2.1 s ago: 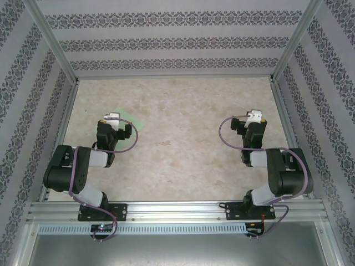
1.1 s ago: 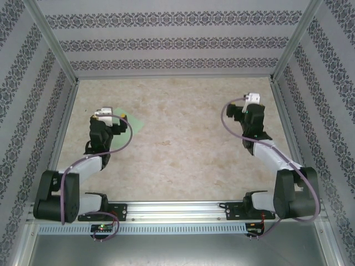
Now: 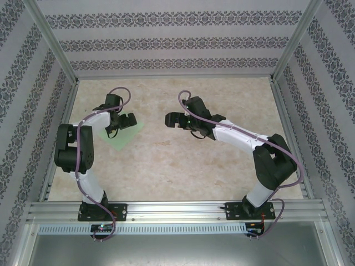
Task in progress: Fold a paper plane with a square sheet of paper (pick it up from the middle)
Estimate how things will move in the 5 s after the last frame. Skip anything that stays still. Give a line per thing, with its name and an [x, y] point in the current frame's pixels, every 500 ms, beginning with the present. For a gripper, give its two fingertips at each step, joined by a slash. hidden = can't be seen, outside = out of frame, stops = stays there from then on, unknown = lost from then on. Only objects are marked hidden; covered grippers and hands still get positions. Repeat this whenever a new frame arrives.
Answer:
light green paper sheet: [119, 129] [127, 130] [161, 140] [182, 145] [182, 145] [182, 145] [182, 145] [182, 145] [182, 145] [181, 143] [180, 140]
robot's left gripper: [115, 130]/[132, 123] [128, 135]/[145, 131] [165, 145]/[182, 147] [177, 146]/[194, 150] [137, 131]/[155, 127] [125, 133]/[143, 127] stops
robot's right gripper: [167, 120]/[184, 122] [181, 124]/[197, 128] [196, 125]/[213, 131] [201, 126]/[218, 133] [173, 125]/[189, 125] [172, 140]/[189, 136] [170, 145]/[188, 141] [170, 146]/[187, 142] [170, 146]/[187, 142] [171, 145]/[186, 142] [174, 141]/[182, 139]

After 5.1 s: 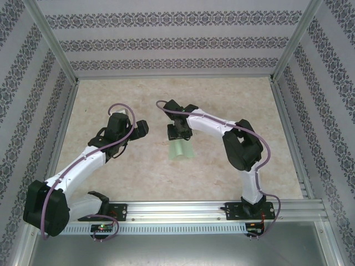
robot's left gripper: [126, 132]/[144, 126] [127, 131]/[145, 125] [135, 132]/[152, 127] [152, 132]/[167, 129] [156, 131]/[169, 129] [157, 132]/[168, 130] [157, 132]/[168, 130] [158, 132]/[168, 130] [158, 132]/[168, 131] [158, 132]/[168, 131] [170, 134]/[170, 134]
robot's right gripper: [173, 138]/[180, 137] [172, 132]/[178, 134] [179, 137]/[187, 142] [185, 141]/[196, 145] [184, 143]/[195, 146] stops

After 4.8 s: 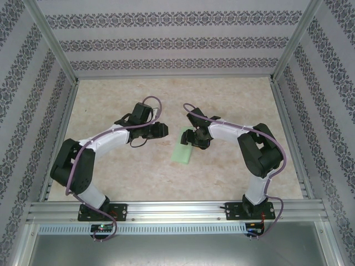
robot's left gripper: [163, 133]/[167, 133] [176, 137]/[177, 137] [178, 142]/[178, 142] stops
robot's right gripper: [185, 144]/[196, 147] [185, 144]/[196, 147] [185, 144]/[196, 147] [184, 144]/[196, 147] [189, 133]/[196, 136] [181, 140]/[183, 141] [184, 145]/[186, 147] [182, 143]/[185, 145] [184, 149]/[186, 151] [181, 152]/[184, 154] [180, 153]/[182, 155]

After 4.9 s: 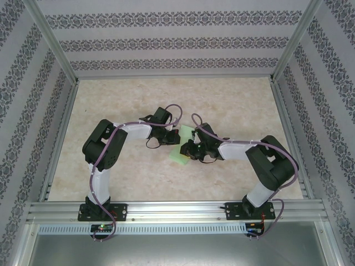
robot's right gripper: [180, 153]/[182, 155] [181, 157]/[184, 158] [179, 159]/[181, 160] [179, 160]/[181, 161] [178, 163]/[180, 165] [187, 142]/[189, 143] [187, 145]/[189, 146] [188, 138]/[190, 139] [189, 133]/[191, 135] [190, 135]/[193, 136] [193, 130]/[195, 132]

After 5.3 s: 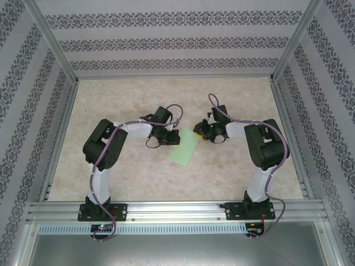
robot's left gripper: [178, 144]/[179, 144] [178, 144]/[179, 144] [178, 144]/[179, 144] [178, 137]/[180, 137] [171, 137]/[173, 137] [169, 138]/[172, 137] [165, 141]/[167, 140] [165, 140]/[169, 139] [166, 148]/[172, 146] [167, 151]/[173, 149] [170, 152]/[174, 150]
robot's right gripper: [193, 132]/[195, 134] [193, 129]/[195, 131] [193, 130]/[197, 133] [193, 136]/[199, 139] [190, 140]/[197, 144] [184, 136]/[190, 139] [186, 134]/[194, 137] [182, 142]/[188, 144] [183, 145]/[190, 147] stops

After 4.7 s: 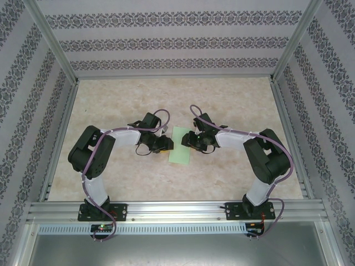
robot's left gripper: [168, 151]/[173, 149] [170, 151]/[174, 150] [173, 149]/[177, 148] [175, 145]/[179, 144] [176, 145]/[179, 144] [175, 145]/[179, 144] [175, 145]/[179, 144] [175, 145]/[178, 144] [168, 144]/[175, 141] [166, 140]/[170, 139] [162, 141]/[165, 140]
robot's right gripper: [183, 144]/[189, 147] [183, 145]/[189, 148] [186, 145]/[192, 148] [177, 156]/[188, 156] [166, 161]/[178, 157] [168, 160]/[178, 156] [174, 160]/[178, 158] [175, 159]/[175, 159] [177, 159]/[177, 159] [175, 154]/[175, 154] [169, 151]/[169, 151]

